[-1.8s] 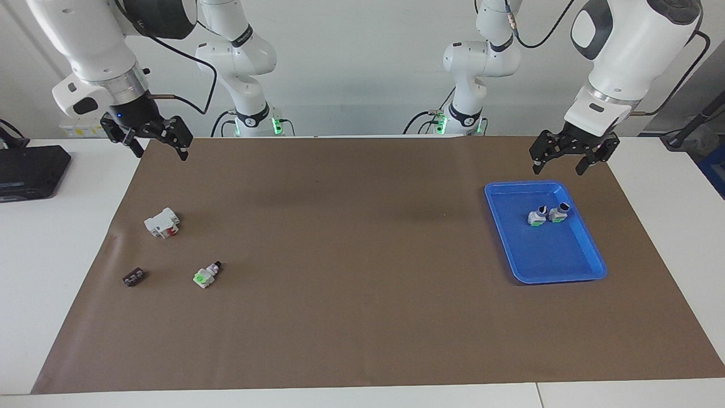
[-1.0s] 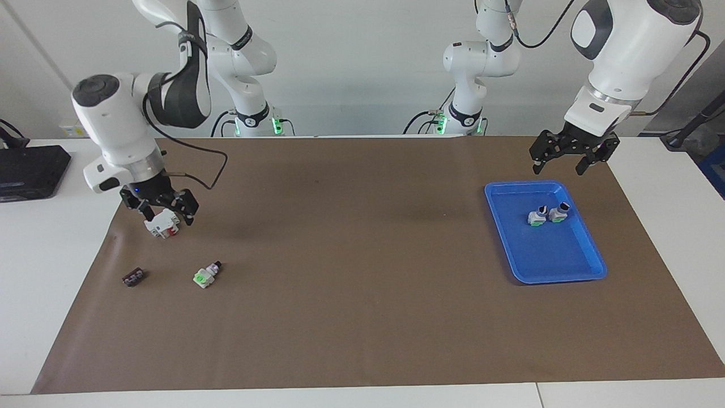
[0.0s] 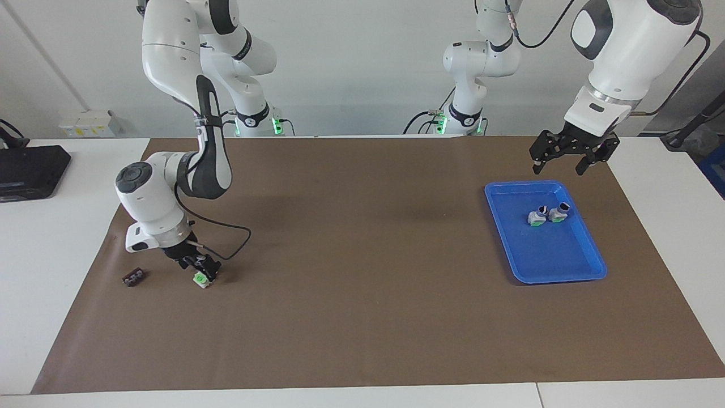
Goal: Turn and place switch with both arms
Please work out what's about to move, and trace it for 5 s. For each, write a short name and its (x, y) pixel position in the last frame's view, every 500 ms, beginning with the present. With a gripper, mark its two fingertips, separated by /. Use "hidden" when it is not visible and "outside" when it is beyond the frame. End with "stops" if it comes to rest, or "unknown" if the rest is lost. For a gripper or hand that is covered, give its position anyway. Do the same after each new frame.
green and white rotary switch: (206, 274) (206, 274) (205, 273) (219, 270) (289, 251) (379, 221) (414, 207) (425, 203) (431, 197) stops
robot's left gripper: (538, 171)/(578, 171) (538, 171)/(578, 171) (538, 171)/(578, 171) (538, 171)/(578, 171) (538, 171)/(578, 171) (538, 171)/(578, 171) (538, 171)/(578, 171) (517, 166)/(556, 169) (494, 170)/(520, 169) (486, 186)/(495, 174) (464, 189)/(465, 174)
robot's right gripper: (187, 267)/(212, 279) (192, 270)/(216, 281) (198, 274)/(209, 280) (233, 269)/(241, 276) (311, 239)/(315, 249) (395, 215)/(399, 225) (416, 203)/(421, 212) (427, 199)/(428, 210) (434, 193)/(437, 203) stops

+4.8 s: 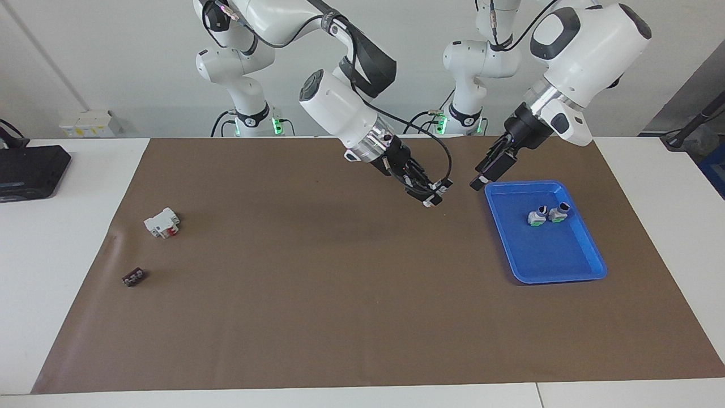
robot's left gripper: (470, 187)/(473, 172) (462, 190)/(460, 176) (456, 192)/(451, 178) (456, 194)/(450, 182) (454, 191)/(450, 183) (449, 187)/(448, 184) (449, 187)/(448, 185) (447, 189)/(447, 187) (445, 188)/(447, 188) (442, 186)/(445, 187) (441, 181)/(444, 183)

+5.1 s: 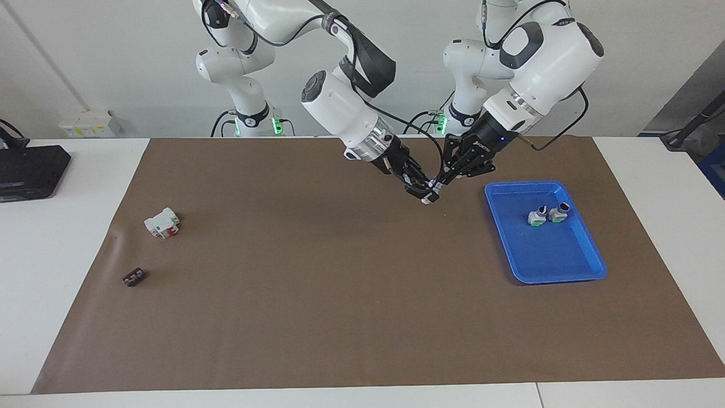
green and white rotary switch: (433, 192) (431, 190) (421, 178) (438, 185) (468, 193) (500, 199) (532, 205) (529, 216) (523, 218) stops
robot's left gripper: (441, 180)/(444, 182) (441, 179)/(444, 181) (431, 170)/(434, 172) (443, 174)/(446, 176) (492, 186)/(495, 187) (530, 192)/(533, 192) (541, 197)/(544, 197) (534, 210)/(538, 210) (528, 212)/(531, 212) (525, 213)/(542, 212) (534, 210)/(554, 210)
robot's right gripper: (432, 190)/(435, 200) (432, 189)/(435, 199) (426, 184)/(434, 204) (423, 186)/(431, 207) (395, 191)/(406, 209) (289, 205)/(315, 214) (214, 201)/(250, 206) (145, 164)/(185, 167) (142, 152)/(184, 157) (150, 152)/(191, 156) (144, 146)/(184, 151)

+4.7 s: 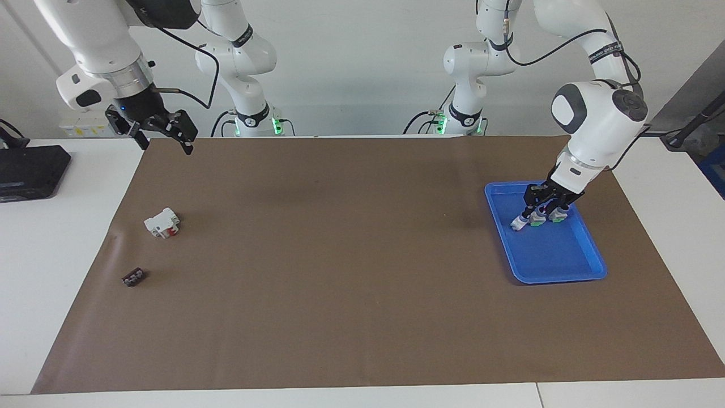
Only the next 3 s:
robot's left gripper: (530, 212)/(548, 212) (531, 207)/(553, 208) (525, 193)/(550, 195) (531, 181)/(560, 183) (534, 168)/(573, 169) stops

